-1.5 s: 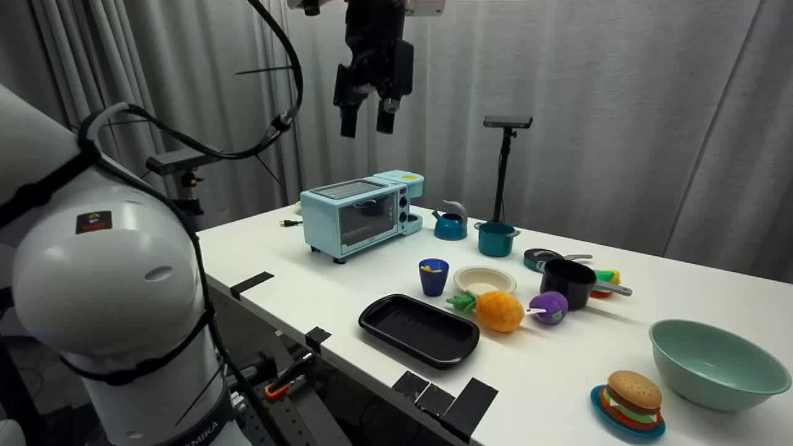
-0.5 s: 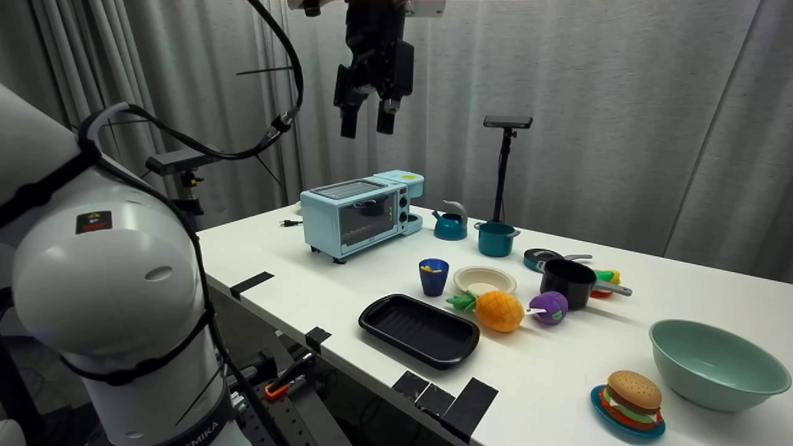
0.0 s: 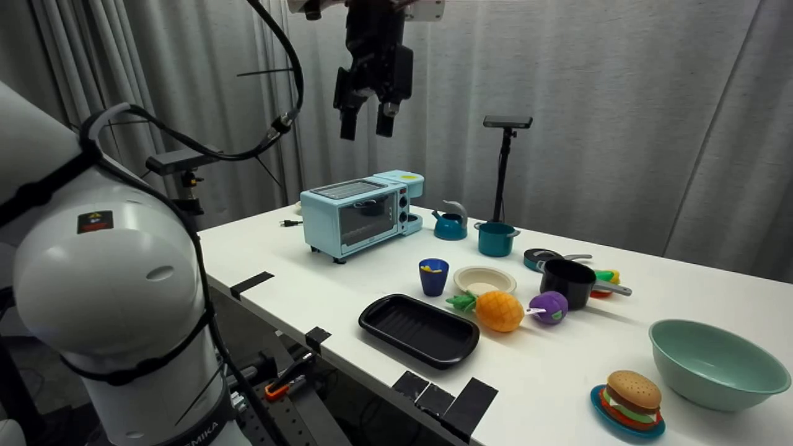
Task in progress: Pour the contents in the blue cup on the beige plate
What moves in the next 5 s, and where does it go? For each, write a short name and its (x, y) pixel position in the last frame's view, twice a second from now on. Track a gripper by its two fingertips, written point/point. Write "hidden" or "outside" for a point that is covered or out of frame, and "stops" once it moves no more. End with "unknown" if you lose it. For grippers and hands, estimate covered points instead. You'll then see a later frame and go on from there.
gripper: (385, 135)/(351, 140) (367, 170)/(337, 171) (375, 186)/(347, 186) (366, 194)/(339, 193) (364, 202)/(341, 197) (433, 205)/(401, 201) (436, 205)/(403, 200) (429, 216)/(399, 212) (423, 244)/(399, 237) (418, 265)/(397, 255) (418, 271)/(398, 261)

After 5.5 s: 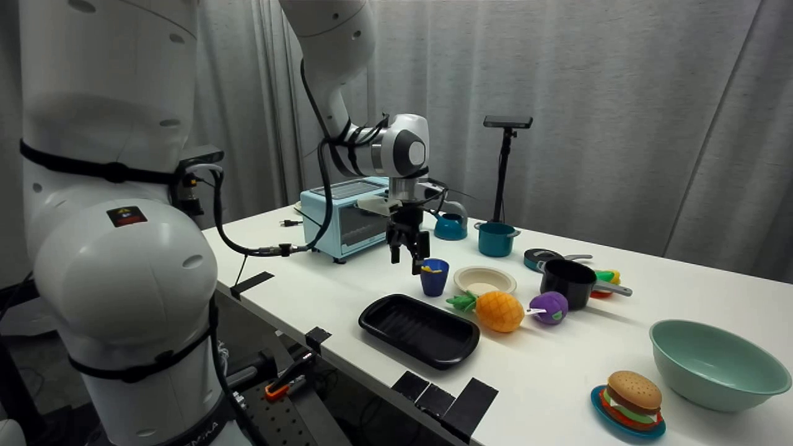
blue cup: (434, 276) (434, 276) (434, 276) (434, 276) (435, 275) (442, 275) (446, 276) (457, 281) stops
beige plate: (484, 282) (484, 282) (484, 282) (484, 282) (484, 282) (485, 283) (491, 284) (502, 285) stops
yellow toy fries: (431, 271) (431, 271) (431, 271) (431, 271) (434, 271) (439, 270) (444, 271) (454, 275) stops
gripper: (417, 273)/(397, 263) (416, 279)/(399, 267) (423, 281)/(407, 270) (432, 278)/(415, 268) (431, 281)/(419, 274) (433, 282)/(424, 276) (447, 277)/(431, 269) (464, 276)/(449, 267) (463, 281)/(448, 271) stops

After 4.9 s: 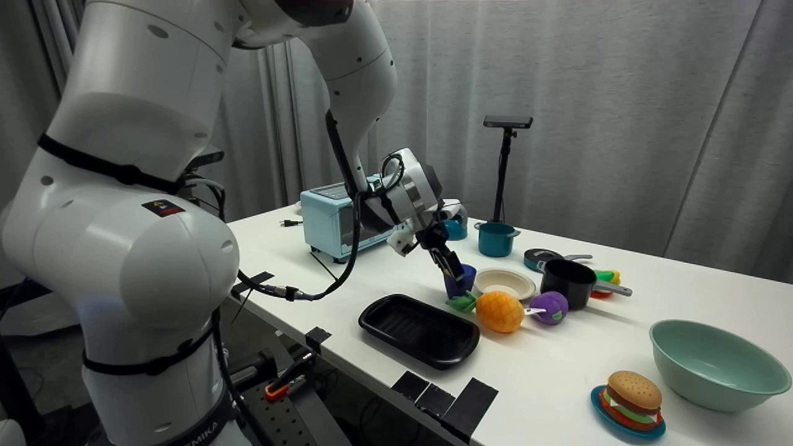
blue cup: (460, 281) (457, 272) (471, 256) (496, 244) (507, 242) (485, 244) (469, 245) (475, 251) (485, 253) stops
yellow toy fries: (457, 278) hidden hidden hidden hidden (491, 248) (478, 250) (483, 258) (493, 262) stops
gripper: (461, 286)/(450, 278) (455, 278)/(447, 267) (469, 262)/(463, 249) (494, 250)/(491, 234) (508, 251)/(508, 235) (484, 254)/(484, 239) (463, 252)/(466, 237) (467, 260)/(474, 245) (479, 260)/(489, 245) (482, 262)/(495, 249) (476, 258)/(491, 246)

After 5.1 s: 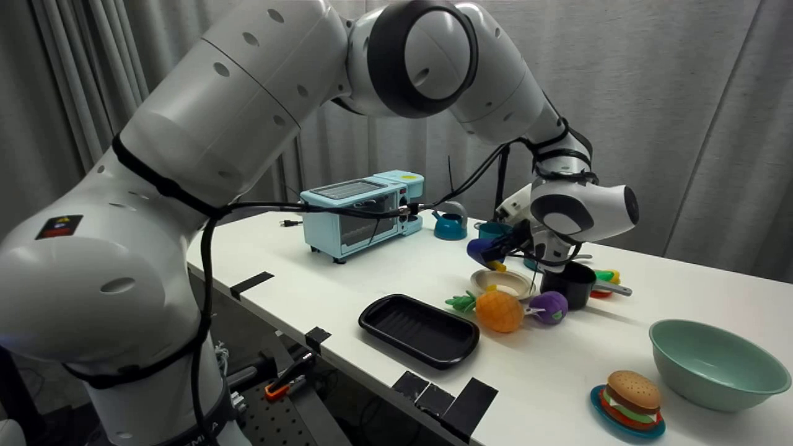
blue cup: (486, 253) (492, 248) (495, 242) (498, 237) (498, 228) (497, 219) (497, 212) (497, 225) (497, 237) (499, 244) (504, 244)
yellow toy fries: (497, 266) (500, 265) (504, 275) (508, 286) stops
gripper: (477, 258)/(491, 246) (481, 253)/(497, 242) (481, 248)/(499, 239) (485, 243)/(503, 235) (486, 240)/(505, 232) (486, 238)/(505, 229) (483, 217)/(500, 205) (476, 228)/(486, 210) (487, 251)/(488, 230) (510, 261)/(503, 238) (520, 259)/(509, 236)

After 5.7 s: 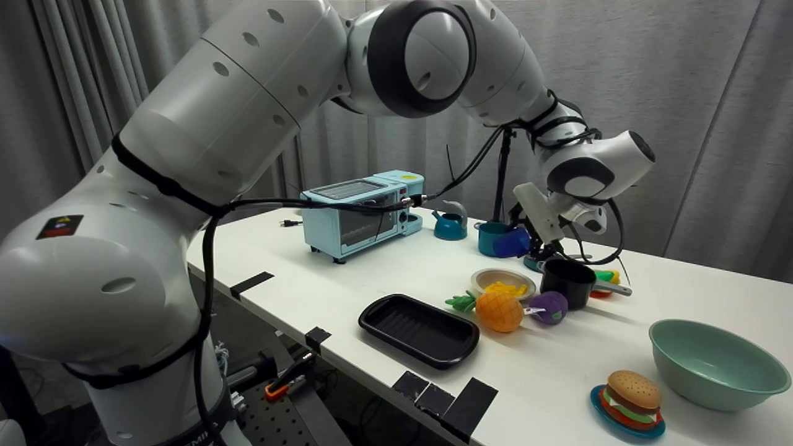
blue cup: (512, 244) (512, 245) (512, 245) (518, 246) (524, 247) (530, 248) (535, 248) (540, 251) (541, 253) (546, 252) (535, 228)
gripper: (519, 259)/(506, 235) (518, 259)/(505, 235) (518, 260)/(505, 237) (527, 262)/(510, 241) (531, 260)/(511, 240) (541, 258)/(518, 242) (550, 255)/(525, 242) (557, 255)/(532, 244) (556, 259)/(530, 248) (562, 257)/(535, 248) (564, 243)/(537, 236)

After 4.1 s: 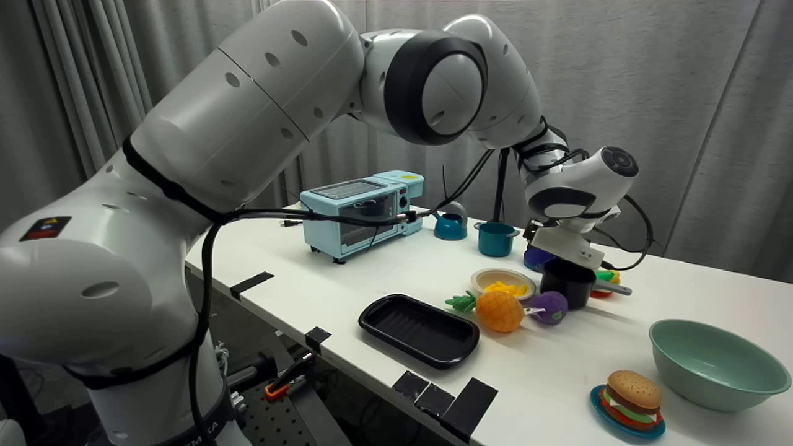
blue cup: (541, 254) (548, 251) (529, 217) (485, 187) (461, 203) (452, 223) (439, 245) (438, 259) (441, 267) (444, 272) (447, 275)
gripper: (556, 259)/(530, 249) (565, 255)/(538, 247) (552, 226)/(525, 219) (499, 183)/(474, 178) (474, 205)/(450, 199) (466, 226)/(442, 221) (451, 248)/(426, 244) (451, 260)/(426, 258) (454, 268)/(429, 267) (457, 271)/(432, 271) (462, 271)/(432, 271)

